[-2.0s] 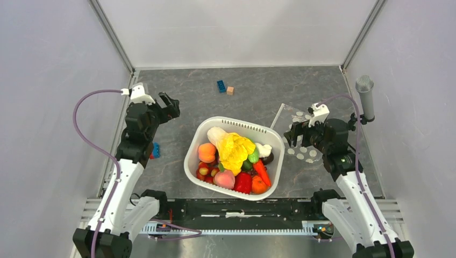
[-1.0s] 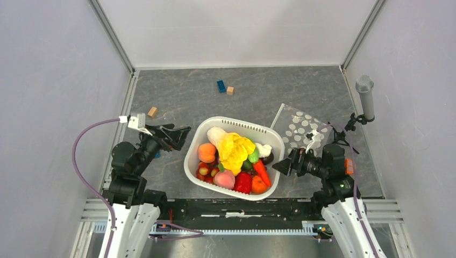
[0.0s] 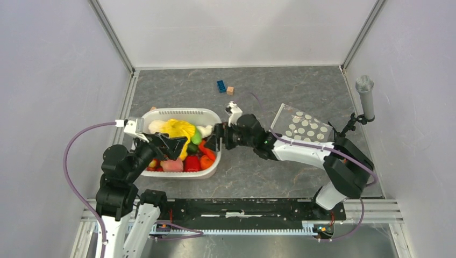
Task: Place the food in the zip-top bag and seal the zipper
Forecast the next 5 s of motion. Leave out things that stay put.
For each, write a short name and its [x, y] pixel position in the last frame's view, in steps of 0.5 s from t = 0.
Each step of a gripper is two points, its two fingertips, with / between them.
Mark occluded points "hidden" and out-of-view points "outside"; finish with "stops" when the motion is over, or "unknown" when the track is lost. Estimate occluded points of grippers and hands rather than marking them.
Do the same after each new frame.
white plastic basket: [178, 143] [170, 141] stops
clear dotted zip-top bag: [301, 132] [299, 134] [297, 135] [297, 136] [297, 136] [299, 140] [283, 142] [270, 139] stops
robot's left gripper: [169, 133]/[186, 136] [172, 134]/[188, 138] [174, 135]/[190, 138] [175, 136]/[190, 139] [175, 135]/[190, 139] [175, 136]/[191, 139] [178, 137]/[193, 141] [194, 137]/[206, 142] [231, 148]/[245, 154] [244, 135]/[255, 137] [249, 137]/[255, 137]
robot's right gripper: [205, 145]/[219, 140] [249, 118]/[269, 114] [269, 128]/[286, 126] [269, 123]/[283, 121] [273, 126]/[279, 125] [274, 133]/[274, 133] [260, 145]/[260, 145] [257, 136]/[257, 136] stops

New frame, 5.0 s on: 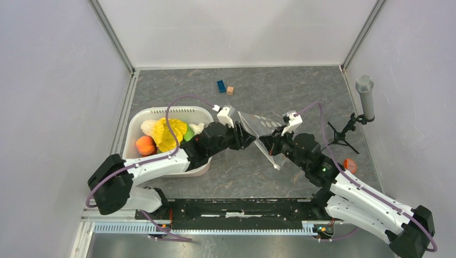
clear dotted zip-top bag: [271, 138] [277, 136] [273, 133] [265, 133] [264, 135] [264, 135] [259, 131] [256, 134] stops
robot's left gripper: [249, 136]/[255, 137] [254, 135]/[254, 135] [254, 130]/[254, 130] [251, 130]/[251, 130] [250, 132]/[250, 132] [249, 133]/[249, 133] [242, 132]/[242, 132] [231, 141]/[231, 141] [229, 140]/[238, 142] [215, 139]/[231, 143] [184, 142]/[199, 140]
robot's right gripper: [260, 136]/[260, 136] [261, 140]/[261, 140] [249, 145]/[261, 139] [255, 141]/[261, 138] [256, 140]/[264, 137] [254, 140]/[262, 137] [266, 136]/[266, 136] [275, 131]/[275, 131] [259, 136]/[259, 136] [255, 136]/[255, 136] [253, 139]/[253, 139]

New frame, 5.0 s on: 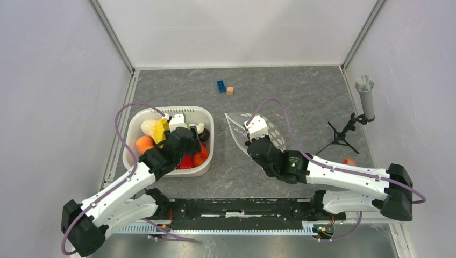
clear dotted zip-top bag: [256, 137] [256, 137] [256, 137] [256, 137] [258, 138] [252, 139] [247, 142] [248, 146] [256, 141] stops
light green toy cucumber: hidden hidden hidden [202, 123] [217, 137] [232, 142] [233, 136] [237, 134] [257, 135] [263, 135] [264, 135]
robot's left gripper: [183, 143]/[199, 140] [185, 139]/[197, 134] [186, 136]/[193, 133] [198, 132]/[205, 130] [208, 142]/[214, 144] [223, 150]/[227, 153] [228, 143]/[234, 145] [228, 140]/[234, 141] [226, 136]/[239, 141] [197, 129]/[215, 132] [193, 131]/[207, 135]
robot's right gripper: [253, 139]/[253, 139] [252, 139]/[252, 139] [252, 139]/[252, 139] [252, 139]/[252, 139] [254, 138]/[254, 138] [250, 139]/[250, 139] [246, 140]/[246, 140] [248, 143]/[248, 143] [257, 140]/[257, 140] [261, 134]/[261, 134] [256, 139]/[256, 139]

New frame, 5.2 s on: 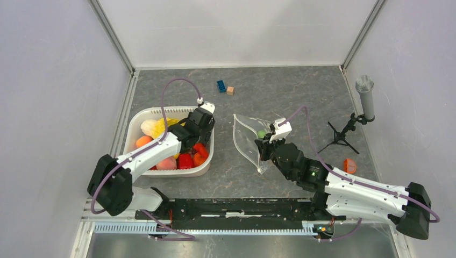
light green toy cucumber: [264, 135] [264, 135] [264, 135] [264, 135] [263, 136] [257, 138] stops
white toy garlic: hidden hidden hidden [201, 120] [230, 134] [243, 140] [251, 140] [257, 138] stops
robot's left gripper: [192, 131]/[204, 135] [194, 129]/[201, 131] [197, 127]/[197, 127] [201, 124]/[201, 124] [228, 137]/[228, 137] [241, 139]/[241, 139] [244, 135]/[250, 137] [206, 132]/[220, 135] [168, 148]/[190, 145] [160, 155]/[181, 151] [159, 162]/[180, 155]

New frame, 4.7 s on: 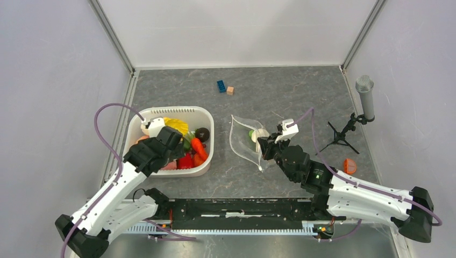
clear dotted zip-top bag: [253, 142] [253, 142] [253, 142] [253, 142] [252, 143] [251, 145] [251, 146] [259, 144] [265, 142] [262, 142] [259, 141]
light green toy cucumber: [256, 136] [256, 136] [256, 136] [256, 136] [256, 137] [255, 138] [255, 139] [263, 146] [268, 151] [265, 149] [262, 147]
white toy garlic: [259, 138] [259, 138] [259, 138] [259, 138] [259, 138] [258, 138] [258, 138] [263, 142] [267, 145] stops
pink toy peach: [167, 162] [174, 162] [176, 162] [179, 156] [200, 152] [221, 149] [240, 145] [249, 140] [256, 135] stops
robot's left gripper: [156, 157]/[177, 151] [164, 163]/[181, 158] [168, 161]/[183, 157] [172, 153]/[186, 149] [198, 136]/[209, 135] [230, 141]/[240, 143] [236, 138]/[248, 138] [243, 137]/[258, 140] [245, 135]/[258, 143] [196, 129]/[216, 131] [166, 145]/[187, 140]
robot's right gripper: [259, 137]/[259, 137] [260, 137]/[260, 137] [260, 137]/[260, 137] [259, 137]/[259, 137] [257, 139]/[257, 139] [251, 139]/[251, 139] [251, 139]/[251, 139] [258, 133]/[258, 133] [276, 132]/[276, 132] [270, 133]/[270, 132] [264, 134]/[264, 134]

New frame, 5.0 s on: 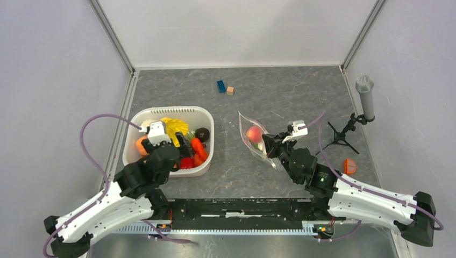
yellow toy lemon: hidden hidden [171, 153] [173, 153] [176, 153] [184, 152] [193, 156] [195, 157] [195, 157] [199, 151] [204, 144]
yellow toy cabbage leaf: [170, 133] [171, 133] [172, 132] [173, 130] [175, 128] [185, 127] [196, 129] stops
robot's left gripper: [166, 144]/[186, 140] [144, 138]/[164, 127] [159, 149]/[176, 140] [162, 153]/[179, 144] [168, 151]/[180, 144] [179, 140]/[191, 136] [191, 140]/[205, 140] [188, 142]/[204, 144] [187, 153]/[201, 152] [190, 157]/[201, 157] [187, 144]/[198, 145]

